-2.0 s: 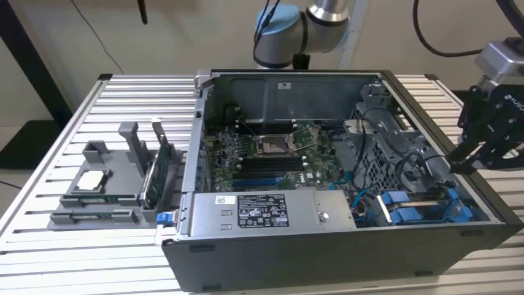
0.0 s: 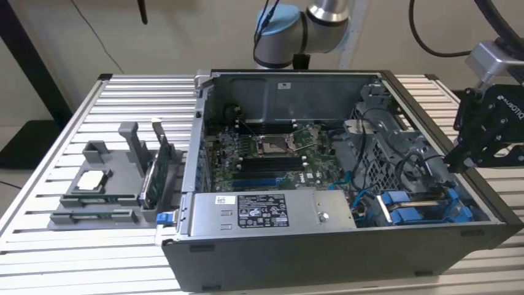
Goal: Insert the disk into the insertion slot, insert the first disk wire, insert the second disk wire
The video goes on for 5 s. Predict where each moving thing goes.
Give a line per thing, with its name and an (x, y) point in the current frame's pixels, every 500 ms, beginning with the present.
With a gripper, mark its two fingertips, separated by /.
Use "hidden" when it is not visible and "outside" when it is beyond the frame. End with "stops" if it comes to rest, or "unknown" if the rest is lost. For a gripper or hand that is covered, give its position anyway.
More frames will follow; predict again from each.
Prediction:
gripper: (449, 160)/(456, 171) (450, 162)/(454, 169) (451, 163)/(454, 168) (451, 164)/(453, 167) (452, 164)/(453, 167) (453, 164)/(455, 167) (453, 160)/(459, 171) (456, 163)/(463, 174) (456, 163)/(463, 174) stops

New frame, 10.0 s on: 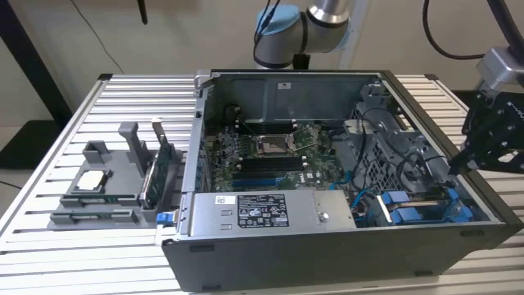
black disk cable with connector: (427, 161) (427, 161) (426, 159) (423, 157) (421, 154) (419, 151) (416, 151) (413, 152) (409, 153) stops
gripper: (456, 166)/(458, 170) (456, 166)/(458, 170) (455, 165)/(456, 169) (451, 163)/(452, 166) (450, 157)/(451, 161) (449, 153)/(451, 156) (441, 153)/(442, 156) (430, 153)/(431, 157) (422, 153)/(424, 157) stops

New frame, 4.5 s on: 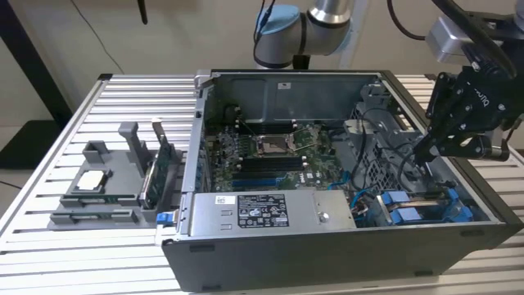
gripper: (421, 153)/(422, 157) (421, 154)/(422, 157) (419, 156)/(420, 159) (418, 159)/(420, 162) (419, 162)/(420, 165) (420, 165)/(421, 168) (421, 168)/(423, 172) (422, 171)/(423, 175) stops

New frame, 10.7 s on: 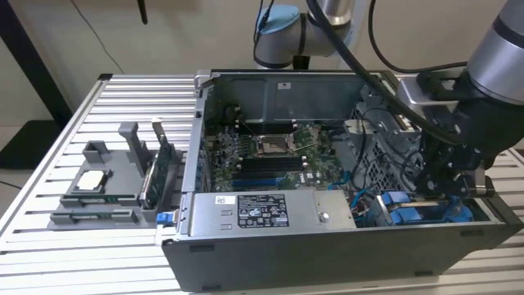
gripper: (423, 185)/(424, 189) (432, 186)/(434, 190) (435, 186)/(436, 190) (434, 187)/(436, 191) (430, 187)/(432, 191) (428, 186)/(430, 190) (427, 187)/(429, 190) stops

